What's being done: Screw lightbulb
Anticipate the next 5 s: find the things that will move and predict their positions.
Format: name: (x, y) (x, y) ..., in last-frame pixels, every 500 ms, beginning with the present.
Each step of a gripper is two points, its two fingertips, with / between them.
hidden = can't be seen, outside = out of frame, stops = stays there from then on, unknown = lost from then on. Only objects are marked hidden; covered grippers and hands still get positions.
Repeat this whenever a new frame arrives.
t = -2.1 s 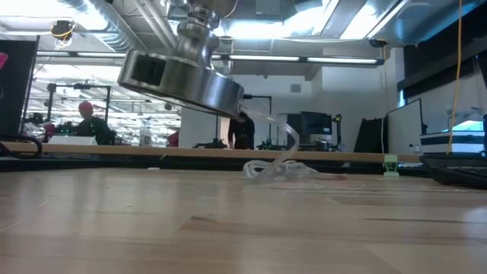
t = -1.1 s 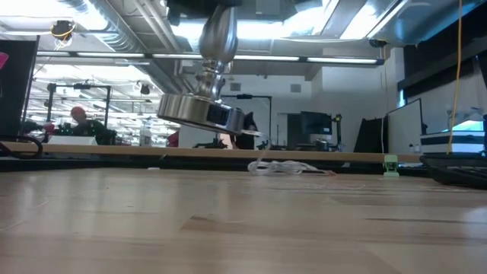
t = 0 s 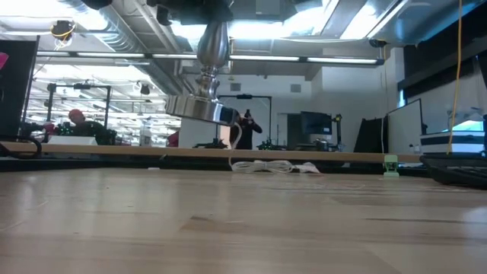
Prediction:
silver metal table lamp: (209, 71) (211, 72) (218, 61) (224, 50) (220, 49) (216, 47) (208, 50) (199, 54) (194, 56) stops
white bundled power cord: (271, 165) (271, 165) (281, 165) (291, 164) (304, 166) (317, 168) (306, 168) (288, 167) (278, 167) stops
robot's left gripper: (222, 19)/(231, 17) (225, 18)/(234, 16) (226, 16)/(234, 14) outside outside outside outside (220, 2)/outside stops

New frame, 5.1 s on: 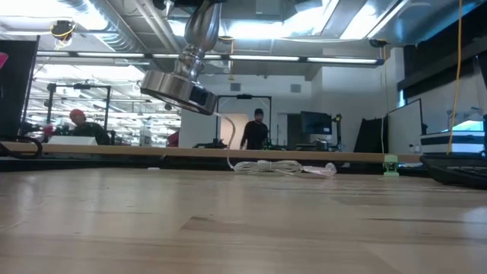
silver metal table lamp: (194, 55) (206, 46) (167, 30) (184, 35) (188, 37) (179, 50) (178, 56) (182, 58) (181, 55) (179, 29) (190, 30)
white bundled power cord: (278, 167) (285, 166) (291, 168) (303, 168) (303, 168) (262, 167) (246, 167) (246, 167) (246, 167) (264, 167) (275, 167)
robot's left gripper: (218, 3)/outside outside outside outside outside (205, 5)/(212, 2) (210, 10)/(218, 9) (210, 10)/(218, 9) (211, 7)/(219, 6) outside outside

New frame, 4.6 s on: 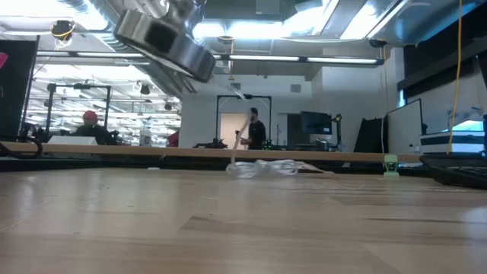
silver metal table lamp: (179, 23) (193, 32) (186, 37) (176, 43) (166, 50) (166, 50) (169, 52) (171, 49) (161, 32) (176, 39) (171, 45)
white bundled power cord: (269, 167) (277, 167) (277, 167) (255, 167) (227, 165) (222, 165) (223, 165) (229, 165) (250, 167) (258, 167) (249, 166)
robot's left gripper: outside outside outside outside (202, 2)/(210, 0) (204, 3)/(211, 1) (204, 3)/(211, 1) outside outside outside outside

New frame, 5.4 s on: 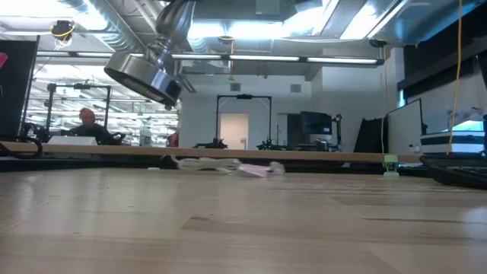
silver metal table lamp: (160, 47) (152, 53) (154, 56) (154, 56) (153, 38) (151, 29) (151, 31) (151, 32) (149, 38) (150, 42) (153, 46)
white bundled power cord: (224, 165) (192, 162) (171, 160) (171, 160) (174, 155) (197, 161) (201, 163) (194, 161) (178, 161) (169, 160) (166, 160)
robot's left gripper: (193, 1)/outside (187, 7)/(195, 9) (191, 10)/(199, 14) (192, 10)/(200, 13) outside outside outside outside outside outside outside

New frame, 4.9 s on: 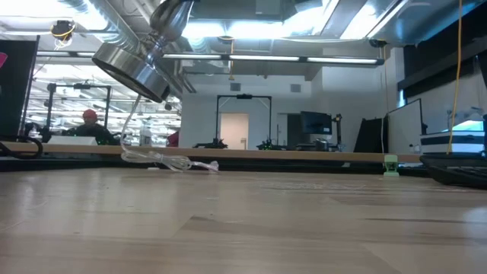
silver metal table lamp: (153, 46) (153, 46) (153, 45) (153, 44) (153, 26) (151, 23) (154, 26) (156, 29) (148, 37) (150, 46) (153, 43)
white bundled power cord: (166, 160) (166, 160) (166, 159) (166, 159) (187, 160) (203, 163) (203, 162) (202, 161) (164, 158) (148, 158) (149, 157)
robot's left gripper: outside outside outside outside outside outside outside outside outside outside/(197, 1) outside

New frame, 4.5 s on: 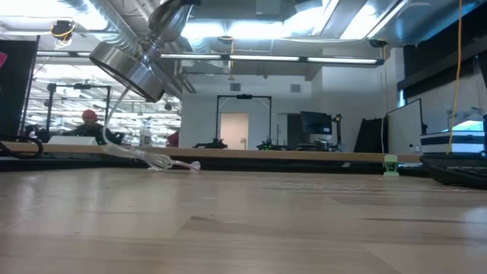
silver metal table lamp: (150, 46) (153, 43) (155, 37) (156, 23) (155, 27) (160, 39) (175, 62) (195, 86) (209, 103) (205, 105) (201, 104)
white bundled power cord: (148, 158) (149, 157) (161, 158) (189, 161) (196, 161) (197, 163) (201, 165) (208, 166) (212, 167) stops
white lightbulb: hidden hidden hidden hidden hidden hidden hidden (280, 16) (295, 43) (305, 68) (309, 82)
robot's left gripper: outside/(197, 1) outside outside outside outside outside (208, 10)/(211, 3) (214, 40)/(218, 35) (229, 68)/(233, 64) (227, 78)/(236, 68) (215, 70)/(222, 57)
robot's right gripper: outside outside outside outside outside outside outside (282, 35)/(284, 39) (290, 64)/(293, 67) (305, 92)/(307, 93) (311, 99)/(312, 99)

